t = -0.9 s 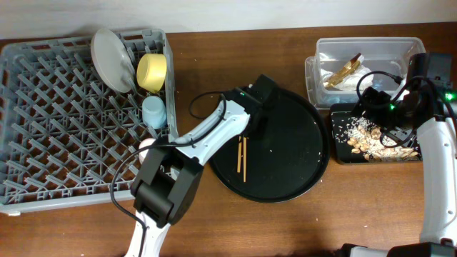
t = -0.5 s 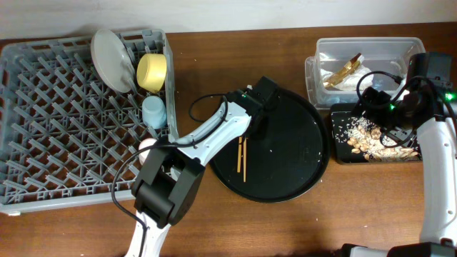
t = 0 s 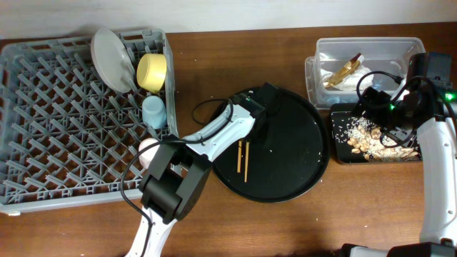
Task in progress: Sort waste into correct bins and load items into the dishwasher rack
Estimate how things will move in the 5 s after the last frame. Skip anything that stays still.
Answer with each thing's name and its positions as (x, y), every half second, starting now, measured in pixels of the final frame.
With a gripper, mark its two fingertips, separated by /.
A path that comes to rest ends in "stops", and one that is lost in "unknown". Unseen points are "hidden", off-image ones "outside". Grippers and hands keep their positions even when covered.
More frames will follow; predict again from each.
wooden chopstick: (248, 145) (228, 106) (125, 119) (119, 136) (122, 139) stops
wooden chopstick: (240, 135) (240, 135) (240, 135) (240, 135) (240, 135) (240, 135) (240, 135) (164, 110) (122, 109) (128, 126) (134, 133)
robot's left gripper: (248, 135)/(251, 136) (228, 93)/(228, 93) (98, 102)/(98, 102) (108, 115)/(127, 115) (222, 109)/(237, 113) (239, 131)/(246, 132) (242, 136)/(242, 136) (170, 90)/(170, 90) (123, 115)/(123, 115) (118, 116)/(127, 116) (139, 85)/(160, 86)

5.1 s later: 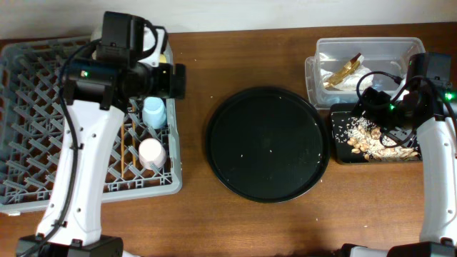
robot's left gripper: (144, 78)/(181, 81) (163, 77)/(202, 84) (163, 77)/(202, 84) (163, 77)/(202, 84) (163, 80)/(202, 87) (142, 87)/(184, 97) (127, 157)/(166, 161) (123, 162)/(162, 164) stops
robot's right gripper: (354, 110)/(387, 131) (350, 109)/(384, 129) (338, 125)/(379, 125) (323, 155)/(359, 153) (323, 155)/(359, 153) (323, 155)/(359, 153) (323, 155)/(359, 153) (323, 155)/(359, 153) (320, 155)/(357, 153) stops

